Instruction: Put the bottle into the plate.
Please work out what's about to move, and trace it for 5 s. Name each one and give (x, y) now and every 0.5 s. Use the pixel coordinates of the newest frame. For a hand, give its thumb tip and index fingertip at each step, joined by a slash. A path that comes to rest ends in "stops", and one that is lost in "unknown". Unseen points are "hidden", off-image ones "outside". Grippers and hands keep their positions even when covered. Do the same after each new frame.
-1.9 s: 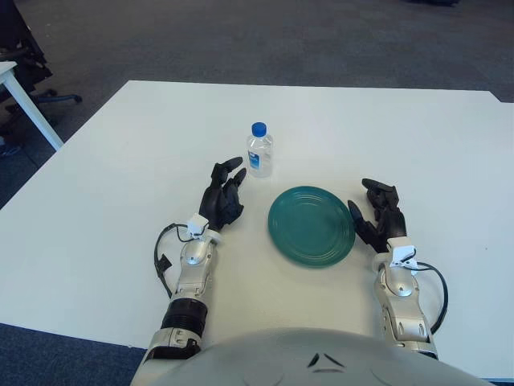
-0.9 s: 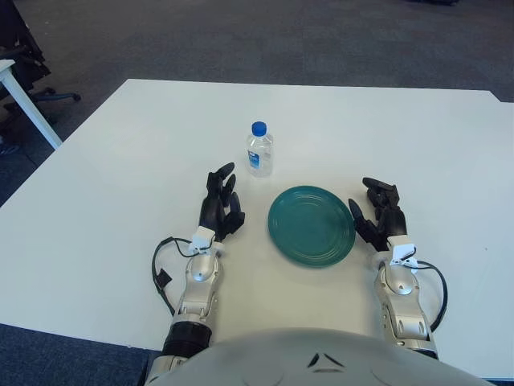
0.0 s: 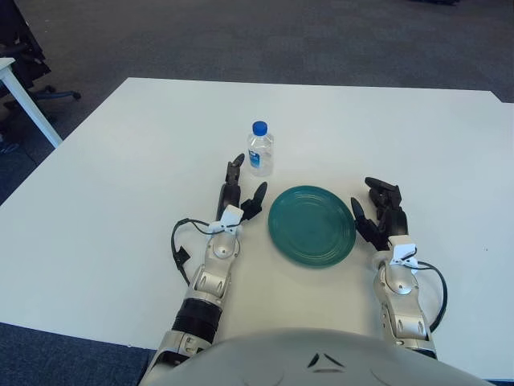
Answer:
clear plastic bottle with blue cap: (260, 152) (260, 151) (266, 150) (270, 148) (270, 148) (270, 147) (272, 144) (274, 141) (277, 144) (280, 147) (290, 147)
left robot hand: (266, 182)/(243, 154) (279, 172)/(246, 143) (285, 171)/(250, 140) (288, 166)/(252, 136) (287, 159)/(249, 133) (289, 156)/(250, 129) (287, 153)/(252, 128) (287, 152)/(260, 129) (288, 153)/(263, 129) (290, 154)/(267, 129) (300, 158)/(275, 126)

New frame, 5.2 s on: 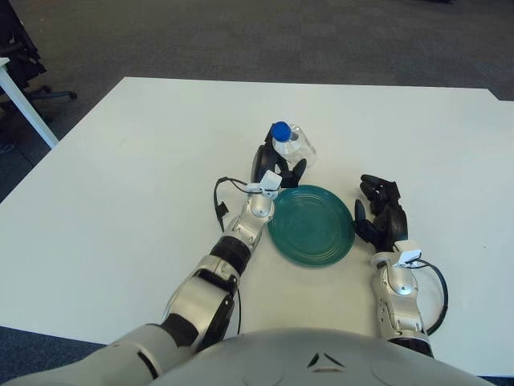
clear plastic bottle with blue cap: (296, 146) (298, 169) (294, 192) (291, 211) (287, 211) (285, 207) (286, 203) (285, 202) (288, 199) (293, 195) (305, 189)
round green plate: (312, 226) (312, 226) (312, 226) (310, 226) (303, 224) (300, 219) (300, 215) (299, 214) (301, 208) (281, 172) (241, 172)
left robot hand: (305, 159)/(279, 125) (306, 186)/(288, 143) (302, 211)/(286, 164) (297, 231)/(283, 181) (291, 229)/(278, 184) (290, 224)/(275, 181) (291, 219)/(275, 178) (290, 219)/(274, 178) (293, 217)/(276, 176) (289, 215)/(286, 174) (284, 213)/(284, 167)
right robot hand: (357, 199)/(361, 177) (358, 196)/(363, 176) (357, 196)/(363, 176) (357, 196)/(362, 176) (357, 195)/(363, 175) (355, 197)/(361, 177) (354, 196)/(360, 177) (351, 195)/(357, 176) (349, 194)/(355, 175) stops

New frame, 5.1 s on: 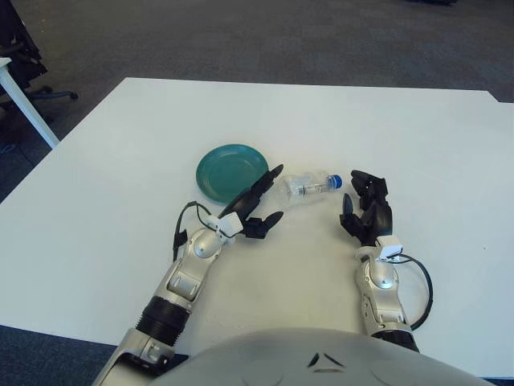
clear plastic bottle with blue cap: (308, 187) (310, 175) (307, 166) (308, 166) (309, 168) (310, 171) (312, 175) (313, 176) stops
round green plate: (233, 174) (227, 173) (224, 172) (223, 173) (221, 174) stops
left robot hand: (283, 212)/(283, 165) (275, 206)/(272, 162) (270, 202)/(269, 160) (270, 201)/(269, 159) (270, 201)/(269, 158) (275, 196)/(271, 149) (282, 192)/(274, 138) (284, 199)/(276, 142) (288, 203)/(279, 142) (291, 203)/(280, 145) (299, 207)/(289, 150)
right robot hand: (346, 193)/(351, 172) (346, 193)/(350, 172) (345, 192)/(350, 171) (344, 191)/(349, 170) (344, 191)/(348, 170) (343, 190)/(348, 168) (343, 188)/(348, 166) (343, 187)/(349, 166) (341, 183)/(349, 163) (338, 185)/(356, 159) (352, 194)/(368, 148)

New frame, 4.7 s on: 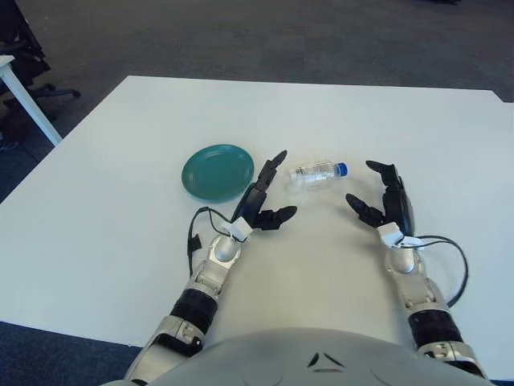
left robot hand: (296, 207)/(287, 150) (301, 206)/(291, 150) (301, 197)/(292, 144) (300, 191)/(290, 138) (294, 188)/(281, 131) (294, 185)/(280, 127) (292, 184)/(278, 126) (288, 186)/(277, 129) (282, 178)/(274, 129) (263, 150)/(257, 115) (248, 145)/(245, 113)
right robot hand: (346, 195)/(366, 162) (356, 194)/(370, 139) (364, 207)/(362, 142) (366, 215)/(352, 157) (367, 212)/(353, 157) (366, 199)/(355, 145) (367, 197)/(356, 143) (366, 199)/(356, 147) (362, 199)/(355, 149) (361, 196)/(357, 147) (359, 195)/(354, 148)

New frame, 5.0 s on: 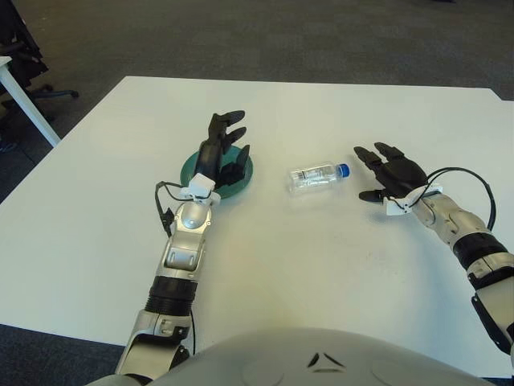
left robot hand: (248, 145)/(245, 113) (217, 148)/(213, 117) (190, 161)/(183, 140) (175, 162)/(164, 149) (169, 162)/(156, 153) (169, 161)/(155, 152) (171, 159)/(157, 151) (175, 159)/(161, 150) stops
right robot hand: (359, 195)/(354, 148) (360, 194)/(356, 148) (360, 194)/(357, 148) (363, 195)/(359, 148) (367, 195)/(363, 149) (369, 193)/(365, 145) (372, 175)/(368, 121) (368, 154)/(360, 94) (354, 161)/(342, 104) (340, 169)/(324, 114) (326, 177)/(307, 125)

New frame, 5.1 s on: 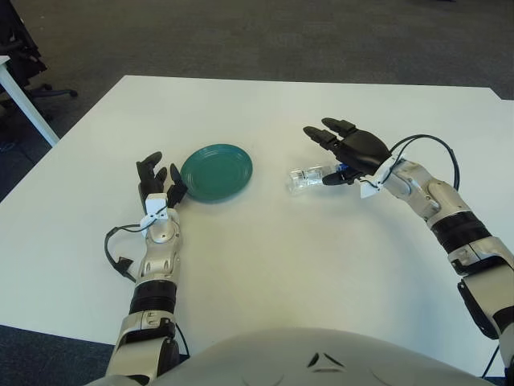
clear plastic bottle with blue cap: (317, 177) (317, 177) (317, 177) (317, 177) (317, 175) (316, 173) (314, 174) (311, 174) (306, 170) (293, 161) (295, 163)
left robot hand: (173, 163)/(161, 153) (174, 166)/(162, 155) (177, 167)/(165, 155) (175, 171)/(163, 158) (174, 172)/(162, 158) (173, 172)/(161, 158) (171, 174)/(159, 160) (169, 176)/(157, 161) (170, 177)/(158, 162) (172, 178)/(160, 163) (174, 180)/(164, 165)
right robot hand: (322, 180)/(304, 129) (314, 189)/(295, 138) (304, 195)/(284, 145) (298, 199)/(279, 154) (295, 200)/(287, 169) (293, 201)/(298, 184) (298, 200)/(306, 188) (301, 200)/(311, 191) (305, 202)/(303, 186) (314, 191)/(286, 155) (319, 179)/(280, 136)

